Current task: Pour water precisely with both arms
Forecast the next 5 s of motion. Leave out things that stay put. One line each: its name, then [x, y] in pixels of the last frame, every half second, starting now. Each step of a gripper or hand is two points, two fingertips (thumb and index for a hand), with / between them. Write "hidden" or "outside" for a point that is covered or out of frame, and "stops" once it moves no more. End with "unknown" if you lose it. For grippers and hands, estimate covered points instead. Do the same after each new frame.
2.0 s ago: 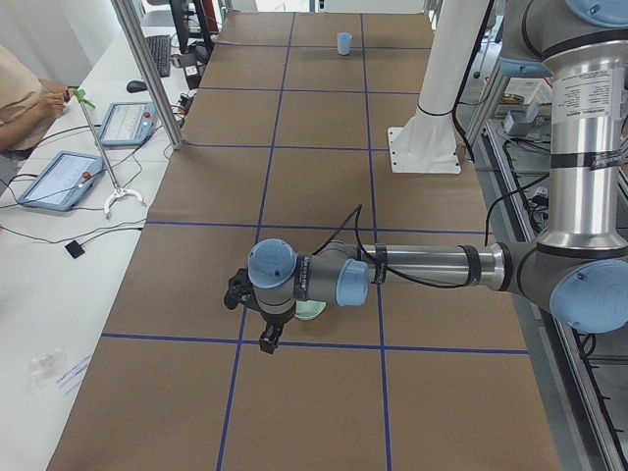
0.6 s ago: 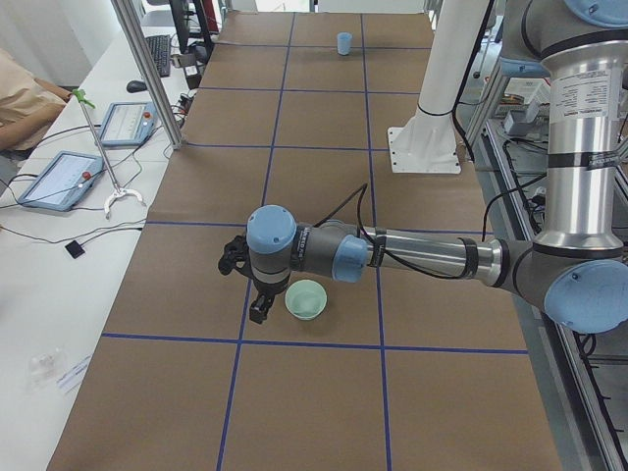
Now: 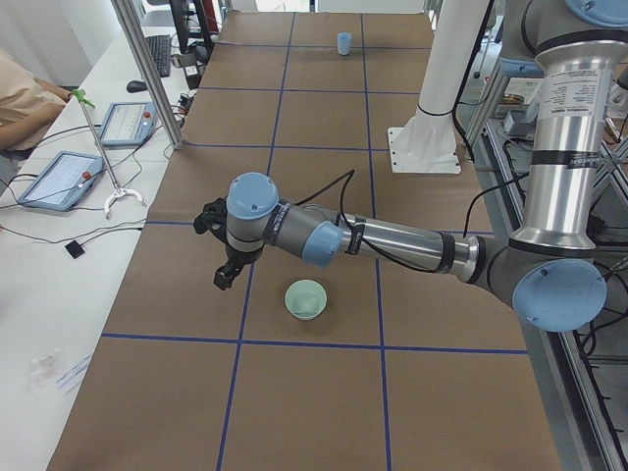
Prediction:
light green bowl: [305, 299] [305, 299] [305, 299] [305, 299] [305, 299] hidden hidden hidden hidden [310, 140] [314, 143]
human hand on the left: outside outside outside outside [43, 82]/[57, 81] [32, 67]/[42, 62] [16, 46]/[23, 37] [1, 25]/[4, 12] [0, 24]/[3, 11] [0, 24]/[2, 11] [2, 30]/[7, 21]
human hand on the right: outside outside outside outside [27, 77]/[22, 72] [22, 63]/[18, 56] [16, 45]/[14, 35] [9, 28]/[9, 14] stops
robot's left gripper: [228, 285]/[252, 259] [239, 290]/[262, 264] [265, 312]/[283, 285] [275, 325]/[290, 299] [281, 325]/[293, 304] [289, 313]/[289, 312] [287, 285]/[288, 285] [282, 230]/[282, 229] [283, 188]/[283, 187] [300, 158]/[300, 157] [312, 151]/[312, 151]

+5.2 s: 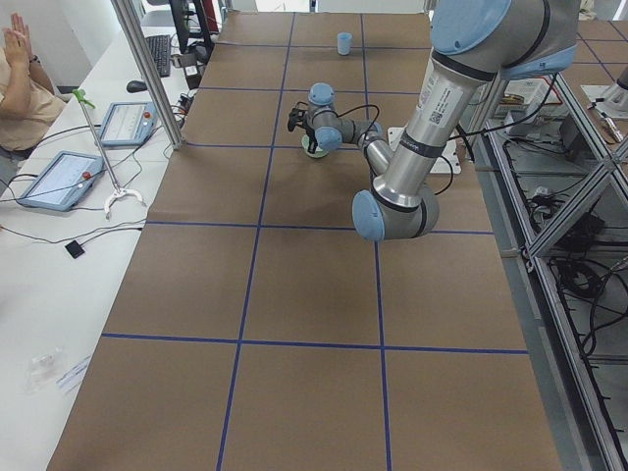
human hand on the left: [4, 34]/[10, 28] [9, 32]/[17, 25] [14, 30]/[24, 22] [17, 29]/[29, 20] [15, 33]/[28, 23] [13, 37]/[28, 26] [5, 37]/[13, 22] [5, 38]/[13, 21] [8, 39]/[17, 22] [11, 41]/[21, 23] [11, 39]/[22, 24]
human hand on the right: [10, 29]/[15, 14] [15, 30]/[21, 14] [21, 30]/[27, 15] [26, 31]/[33, 16] [26, 34]/[38, 19] [26, 37]/[44, 22] [17, 36]/[22, 22] [17, 37]/[21, 23] [19, 39]/[27, 24] [22, 41]/[32, 25] [22, 40]/[32, 26]
robot's left gripper: [312, 153]/[313, 150] [308, 152]/[313, 136] [305, 160]/[314, 142] [274, 205]/[291, 187] [235, 286]/[260, 263] [234, 305]/[260, 280] [236, 307]/[262, 282] stops
robot's right gripper: [313, 10]/[310, 3] [313, 10]/[310, 3] [317, 9]/[315, 3] [327, 9]/[328, 3] [333, 18]/[335, 12] [341, 26]/[341, 19] [345, 33]/[342, 25] [342, 38]/[339, 31] stops

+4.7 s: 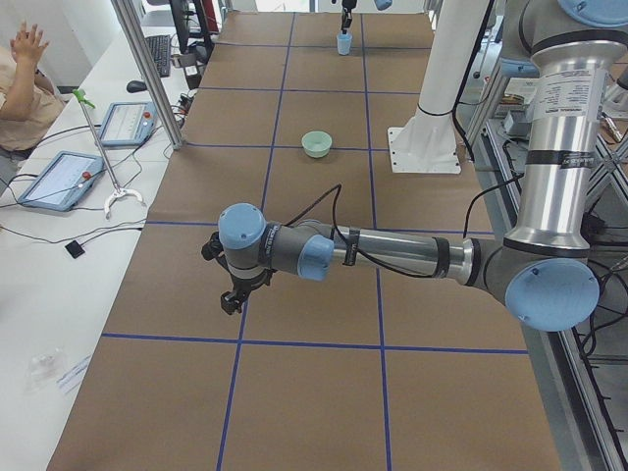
light blue cup: [343, 43] [343, 43] [341, 43] [337, 44] [333, 44] [316, 46] [298, 48] [296, 62] [299, 79] [303, 90] [309, 95]
human hand on the left: [12, 41]/[23, 24] [11, 38]/[22, 25] [8, 33]/[17, 22] [4, 28]/[10, 16] [0, 23]/[3, 11] [0, 28]/[3, 16] [0, 32]/[4, 21] [1, 34]/[4, 23] stops
human hand on the right: [23, 41]/[34, 26] [22, 39]/[30, 26] [19, 35]/[24, 23] [14, 30]/[17, 17] [9, 26]/[10, 12] [12, 31]/[13, 18] [14, 35]/[17, 23] [15, 37]/[19, 25] stops
robot's left gripper: [239, 310]/[265, 285] [239, 310]/[265, 286] [239, 310]/[265, 286] [237, 312]/[263, 287] [237, 339]/[257, 306] [250, 340]/[258, 303] [254, 338]/[262, 301] stops
robot's right gripper: [344, 38]/[343, 34] [344, 39]/[342, 35] [344, 40]/[343, 38] [340, 41]/[340, 40] [332, 40]/[332, 40] [317, 38]/[317, 38] [299, 40]/[299, 40] [287, 57]/[287, 57] [295, 73]/[295, 73] [306, 83]/[306, 83] [314, 88]/[314, 88]

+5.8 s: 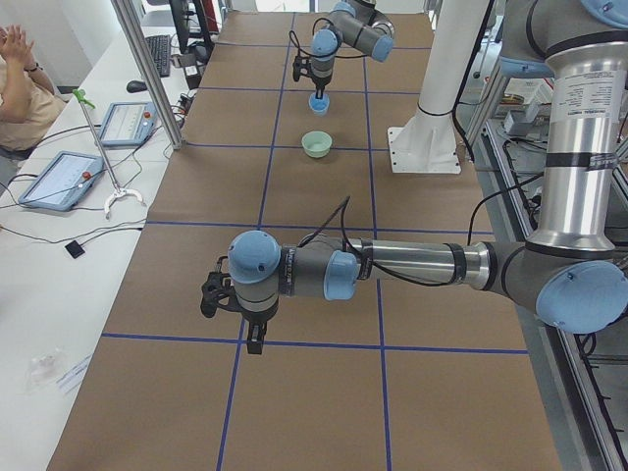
human hand on the left: [1, 38]/[11, 27] [1, 37]/[11, 27] [1, 36]/[12, 27] [2, 39]/[13, 30] [2, 45]/[15, 34] [3, 51]/[17, 39] [6, 54]/[19, 39] [4, 50]/[13, 36] [5, 48]/[12, 36] [8, 49]/[17, 39] [11, 51]/[22, 41]
human hand on the right: [14, 40]/[19, 28] [14, 40]/[19, 28] [15, 39]/[19, 28] [16, 41]/[21, 30] [18, 43]/[24, 32] [19, 46]/[26, 35] [22, 47]/[31, 34] [19, 44]/[26, 33] [19, 44]/[24, 33] [21, 45]/[27, 34] [25, 46]/[33, 37]
robot's left gripper: [258, 345]/[264, 308] [258, 348]/[264, 311] [259, 351]/[265, 313] [260, 352]/[265, 315] [261, 354]/[266, 317] stops

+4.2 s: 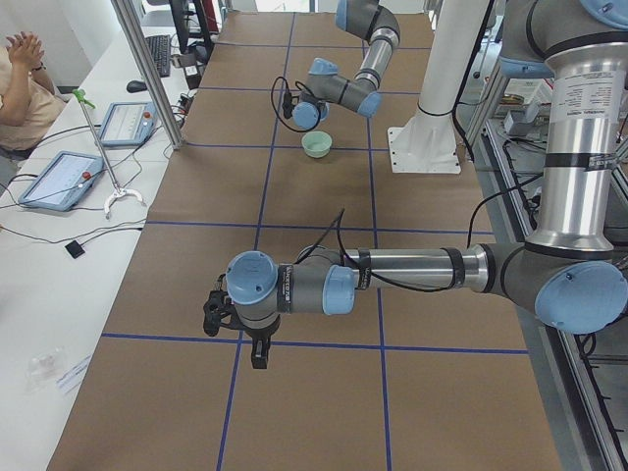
light blue cup: [317, 112] [317, 113] [317, 113] [316, 112] [311, 106] [306, 97] [300, 83] [293, 80] [288, 77] [295, 75] [301, 72]
human hand on the left: [7, 48]/[14, 37] [10, 50]/[19, 40] [14, 54]/[25, 42] [18, 58]/[31, 42] [10, 54]/[17, 38] [3, 49]/[8, 34] [7, 47]/[15, 36] [3, 46]/[9, 31] [0, 44]/[4, 26] stops
human hand on the right: [20, 45]/[25, 33] [23, 46]/[30, 35] [27, 47]/[35, 38] [30, 49]/[41, 40] [23, 46]/[31, 35] [15, 42]/[20, 28] [10, 37]/[14, 21] stops
robot's left gripper: [263, 358]/[267, 320] [263, 359]/[268, 321] [263, 358]/[268, 321] [262, 357]/[267, 319] [260, 355]/[266, 317] [259, 353]/[265, 315] [261, 349]/[266, 311] stops
robot's right gripper: [318, 102]/[318, 102] [318, 104]/[318, 104] [319, 105]/[319, 104] [317, 104]/[317, 103] [315, 101]/[315, 101] [306, 91]/[306, 90] [303, 72]/[303, 71] [292, 72]/[292, 71] [288, 70]/[288, 70] [296, 63]/[296, 63] [304, 61]/[304, 60]

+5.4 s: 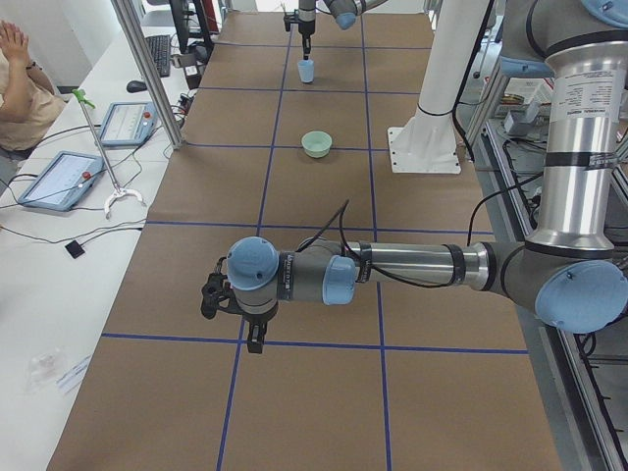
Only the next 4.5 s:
robot's left gripper: [259, 343]/[265, 306] [258, 342]/[264, 304] [254, 335]/[261, 298] [242, 294]/[250, 260] [240, 251]/[251, 221] [254, 222]/[266, 197] [283, 193]/[288, 170] [310, 171]/[313, 152] [326, 160]/[327, 142] [326, 155]/[326, 140]
robot's right gripper: [306, 63]/[306, 63] [306, 65]/[305, 63] [298, 57]/[297, 51] [291, 42]/[290, 34] [296, 31]/[294, 23] [308, 27]/[306, 19] [311, 25]/[310, 17] stops

